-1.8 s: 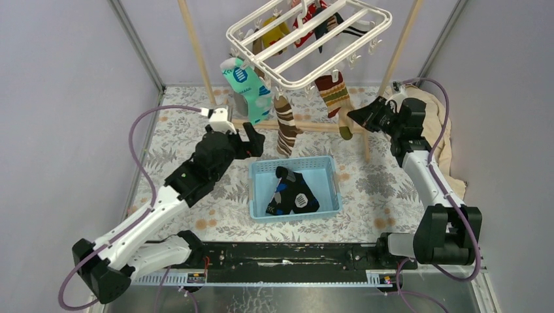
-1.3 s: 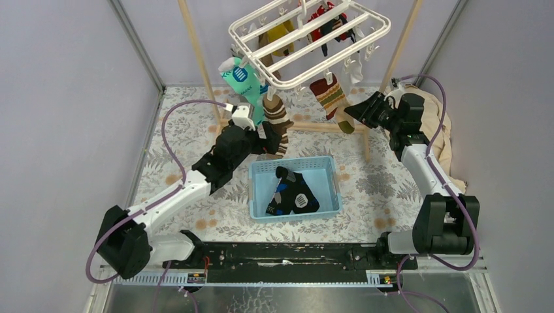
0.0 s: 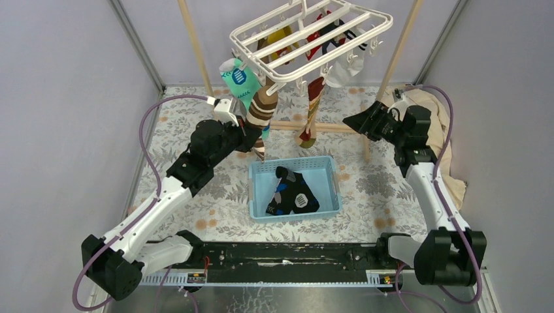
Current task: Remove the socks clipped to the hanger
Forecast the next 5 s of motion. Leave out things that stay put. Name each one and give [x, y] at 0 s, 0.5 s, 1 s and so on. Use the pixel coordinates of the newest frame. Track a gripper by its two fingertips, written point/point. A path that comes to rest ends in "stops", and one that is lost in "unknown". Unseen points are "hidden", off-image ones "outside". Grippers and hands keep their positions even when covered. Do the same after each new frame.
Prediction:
brown and cream striped sock: [261, 117] [259, 130] [258, 134] [263, 139] [267, 143] [267, 145] stops
robot's left gripper: [260, 131]/[260, 131] [263, 143]/[263, 143] [265, 147]/[265, 147] [267, 151]/[267, 151] [272, 156]/[272, 156] [273, 157]/[273, 157] [271, 159]/[271, 159] [271, 161]/[271, 161] stops
robot's right gripper: [345, 119]/[354, 124] [349, 122]/[359, 124] [355, 115]/[361, 114] [330, 110]/[334, 106] [280, 123]/[288, 117] [257, 130]/[266, 125] [264, 117]/[276, 113] [256, 112]/[269, 109] [259, 104]/[275, 102] [261, 95]/[277, 93] [268, 88]/[283, 88]

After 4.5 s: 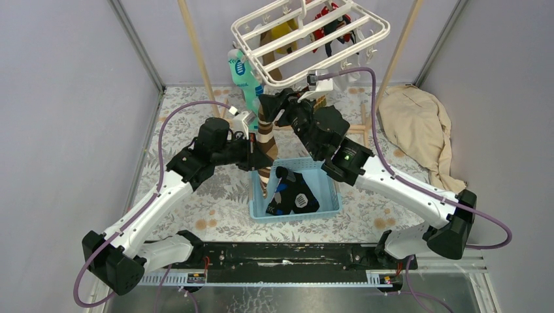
brown and cream striped sock: [267, 147] [267, 148] [268, 148] [267, 149] [265, 157] [264, 172] [282, 177] [305, 180] [310, 186] stops
navy blue sock: [337, 28] [335, 26] [337, 24] [335, 23] [347, 31] [341, 46] [345, 31] [343, 39] [341, 35] [343, 35] [344, 41]
white sock with black stripes: [348, 69] [351, 67] [353, 59] [354, 54] [355, 72] [357, 69] [356, 69] [350, 72] [351, 70] [353, 75] [349, 73]
robot's left gripper: [273, 163]/[273, 163] [274, 165]/[274, 165] [275, 166]/[275, 166] [275, 167]/[275, 167] [271, 172]/[271, 172] [273, 174]/[273, 174] [291, 172]/[291, 172] [315, 174]/[315, 174] [320, 182]/[321, 182] [309, 179]/[325, 180] [297, 169]/[317, 173]
robot's right gripper: [261, 94]/[277, 93] [268, 88]/[283, 88] [270, 89]/[278, 89] [275, 88]/[275, 88] [276, 88]/[279, 88] [271, 94]/[292, 95] [291, 116]/[312, 116] [322, 151]/[342, 149] [331, 168]/[351, 167] [334, 175]/[354, 174] [338, 180]/[359, 180]

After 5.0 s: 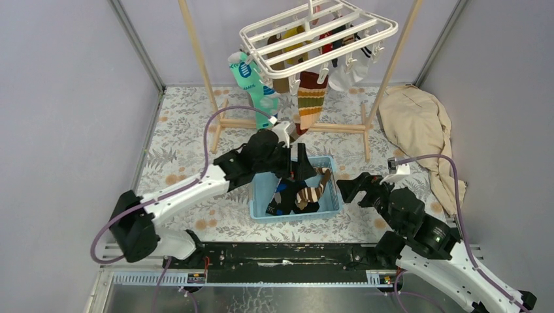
white clip hanger: [316, 39] [315, 39] [313, 40] [311, 40] [307, 40] [303, 40] stops
navy blue sock: [344, 42] [345, 42] [346, 43] [346, 45] [351, 53] [355, 61] [359, 69] [357, 71] [355, 71] [350, 70] [351, 67]
white sock with black stripes: [349, 73] [348, 75] [349, 78] [356, 89] [349, 92] [343, 95] [338, 98] [340, 96] [341, 96] [338, 103] [342, 97]
robot's left gripper: [297, 169]/[316, 173] [274, 185]/[292, 189] [260, 191]/[279, 193] [256, 189]/[276, 190] [259, 180]/[280, 181] [258, 176]/[279, 177] [259, 177]/[280, 178] [255, 177]/[276, 179] stops
robot's right gripper: [338, 180]/[359, 180] [329, 195]/[350, 196] [319, 197]/[340, 196] [308, 195]/[328, 191] [310, 188]/[329, 183] [310, 186]/[330, 182] [339, 135]/[362, 139] [355, 92]/[373, 98] [353, 74]/[368, 78] [357, 68]/[369, 70] [366, 71]/[366, 71]

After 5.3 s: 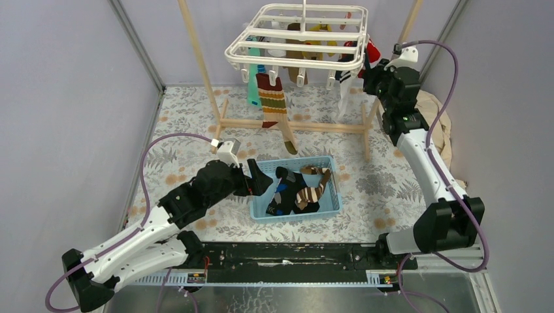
white clip hanger: [299, 41] [299, 41] [298, 40] [293, 35] [289, 31] [288, 30] [291, 30] [294, 31] [298, 35] [301, 39] [302, 40]
navy blue sock: [351, 65] [356, 75] [333, 84] [309, 90] hidden hidden hidden hidden hidden [346, 87] [354, 82]
white sock with black stripes: [344, 93] [346, 98] [324, 104] [297, 105] [273, 106] [264, 100] [263, 95] [268, 92] [287, 98] [306, 101] [320, 99]
robot's left gripper: [252, 179]/[273, 181] [251, 179]/[271, 180] [251, 178]/[271, 180] [253, 176]/[273, 178] [253, 177]/[273, 178] [254, 176]/[275, 178] [255, 174]/[275, 176] [256, 175]/[276, 176] [262, 175]/[282, 176] [284, 154]/[304, 155] [323, 140]/[345, 144]
robot's right gripper: [366, 72]/[367, 72] [364, 80]/[365, 81] [336, 91]/[337, 91] [301, 94]/[302, 93] [279, 94]/[279, 94] [270, 90]/[271, 90] [269, 95]/[273, 93] [272, 106]/[289, 95] [287, 116]/[308, 104] [292, 120]/[314, 108] [309, 112]/[331, 104]

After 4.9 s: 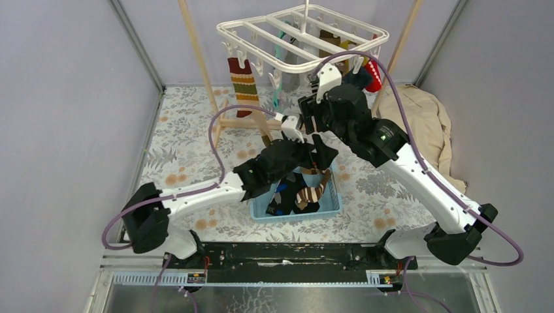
navy blue sock: [356, 80] [349, 85] [353, 85] [346, 90] [338, 92] [334, 91] [338, 87] [346, 86] [349, 84] [351, 86] [334, 91]
white sock with black stripes: [319, 99] [325, 99] [324, 107] [317, 108] [308, 107] [305, 107] [313, 106] [321, 105] [323, 105] [321, 105] [313, 105]
robot's left gripper: [315, 146]/[336, 150] [332, 125]/[349, 127] [320, 118]/[320, 118] [301, 121]/[311, 124] [285, 125]/[297, 128] [265, 139]/[277, 142] [267, 145]/[279, 148] [268, 146]/[280, 150] [267, 147]/[279, 150] [269, 152]/[280, 155] [276, 154]/[286, 158]
robot's right gripper: [303, 114]/[325, 104] [333, 116]/[356, 109] [347, 137]/[370, 131] [342, 138]/[368, 132] [361, 113]/[380, 115] [346, 103]/[355, 104] [341, 95]/[351, 95] [343, 94]/[351, 93] [345, 93]/[347, 93] [356, 100]/[356, 100] [335, 108]/[335, 108]

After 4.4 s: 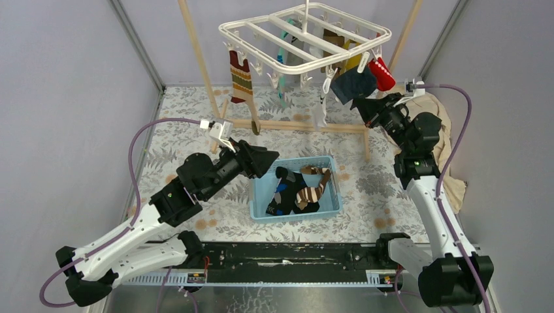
white clip hanger: [305, 40] [303, 39] [300, 38] [288, 34] stops
navy blue sock: [353, 86] [336, 90] [313, 95] [261, 103] [255, 104] [272, 108] [283, 110] [291, 109] [289, 112] [286, 113] [283, 115]
white sock with black stripes: [322, 105] [314, 105] [299, 104] [257, 98] [243, 79] [248, 86] [257, 98] [270, 99] [267, 99] [260, 97] [256, 94]
robot's left gripper: [269, 150]/[280, 154] [274, 154]/[284, 158] [278, 154]/[288, 158] [265, 154]/[275, 158] [253, 155]/[264, 159] [255, 153]/[268, 156] [260, 134]/[280, 137] [268, 139]/[288, 146] [274, 138]/[294, 147] [287, 138]/[287, 138] [282, 139]/[282, 139]
robot's right gripper: [356, 99]/[356, 99] [340, 108]/[340, 108] [305, 106]/[305, 106] [255, 103]/[255, 103] [253, 117]/[253, 117] [275, 127]/[275, 127] [276, 130]/[276, 130] [279, 126]/[279, 126] stops

